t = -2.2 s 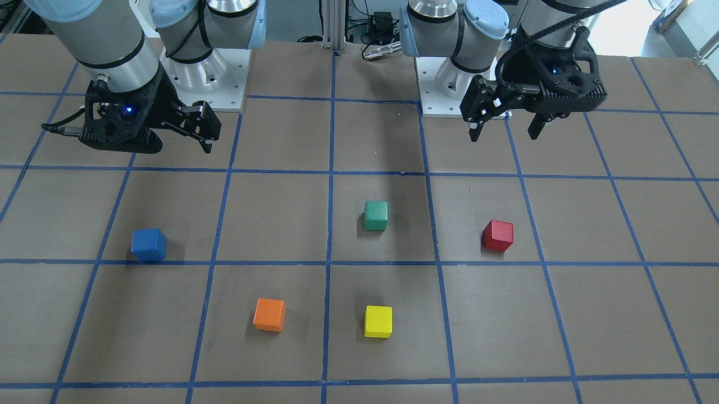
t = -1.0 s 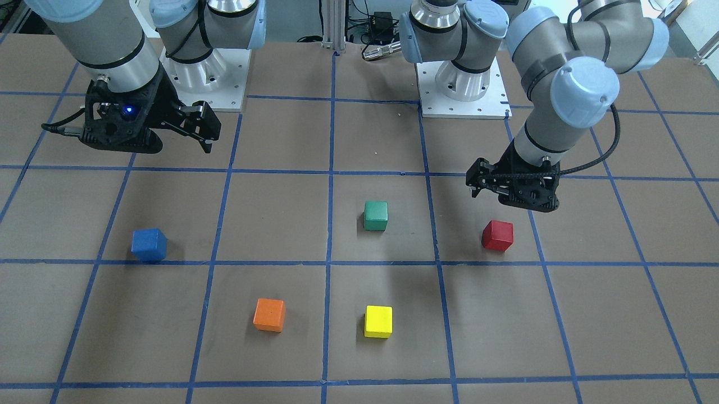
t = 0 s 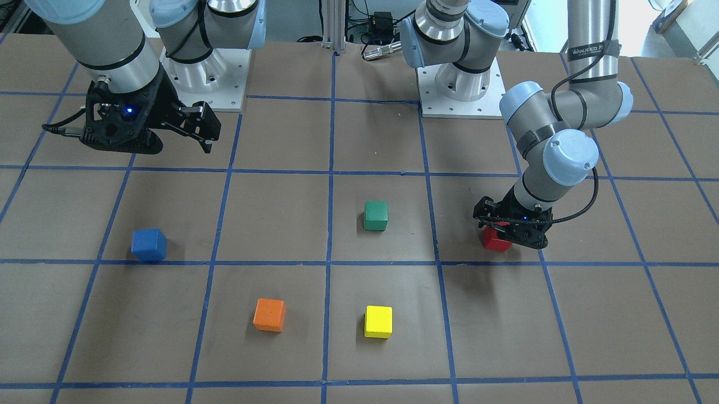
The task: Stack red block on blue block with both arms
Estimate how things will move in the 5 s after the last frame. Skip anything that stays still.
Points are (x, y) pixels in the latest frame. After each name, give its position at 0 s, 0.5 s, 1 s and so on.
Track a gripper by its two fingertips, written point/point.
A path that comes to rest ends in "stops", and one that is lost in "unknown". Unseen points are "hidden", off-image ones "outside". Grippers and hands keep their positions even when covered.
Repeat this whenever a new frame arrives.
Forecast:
red block: (498, 236) (477, 241) (451, 247) (358, 241) (348, 250) (340, 260) (334, 267) stops
robot's left gripper: (518, 235)/(482, 226) (510, 242)/(488, 237) (464, 247)/(439, 245) (375, 242)/(350, 240) (340, 248)/(316, 246) (340, 260)/(316, 257) (366, 260)/(323, 256) (442, 231)/(394, 228) (501, 175)/(449, 173) (515, 149)/(460, 148) (522, 146)/(466, 146)
robot's right gripper: (208, 149)/(154, 145) (208, 149)/(154, 145) (207, 149)/(154, 145) (206, 150)/(152, 145) (204, 151)/(150, 146) (205, 154)/(152, 149) (205, 158)/(152, 153) (209, 174)/(156, 170) (257, 202)/(206, 200) (301, 227)/(252, 228) (342, 248)/(298, 247)

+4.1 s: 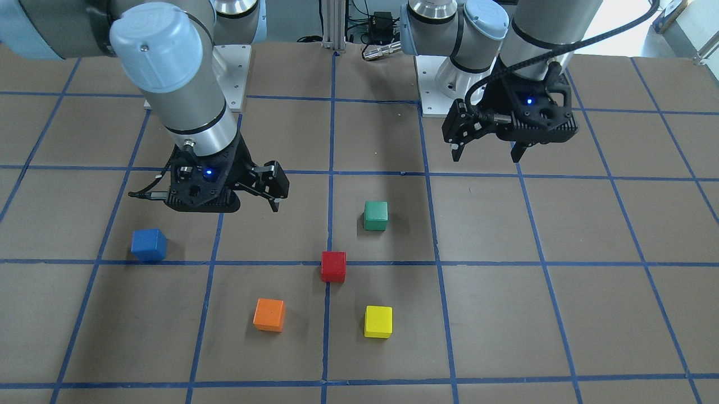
red block: (334, 267) (334, 267) (334, 267) (334, 267) (334, 267) (302, 262) (265, 256) (221, 249) (165, 240) (132, 237) (125, 240)
robot's left gripper: (509, 161)/(456, 160) (517, 148)/(462, 148) (521, 144)/(465, 144) (517, 142)/(462, 142) (516, 144)/(461, 144) (516, 144)/(461, 144) (517, 146)/(462, 146) stops
robot's right gripper: (273, 207)/(222, 206) (314, 235)/(267, 236) (347, 250)/(304, 249) (350, 256)/(310, 254) (353, 262)/(315, 260) (348, 263)/(325, 263) (317, 251)/(290, 251) (230, 242)/(201, 241) (174, 231)/(146, 233) (152, 229)/(124, 233) (145, 234)/(117, 238)

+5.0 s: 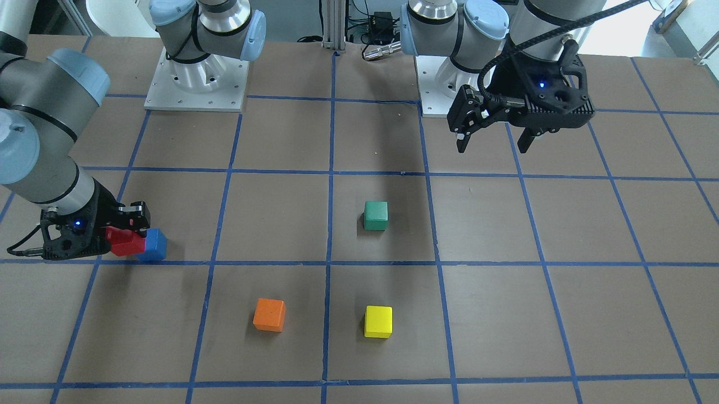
robot's right gripper: (145, 234)/(117, 238) (147, 234)/(120, 238) (151, 233)/(124, 237) (154, 232)/(127, 236) (154, 233)/(127, 237) (154, 233)/(127, 237) (160, 230)/(115, 237) (146, 225)/(98, 231) (135, 196)/(78, 197) (175, 175)/(118, 180) (210, 169)/(154, 173)

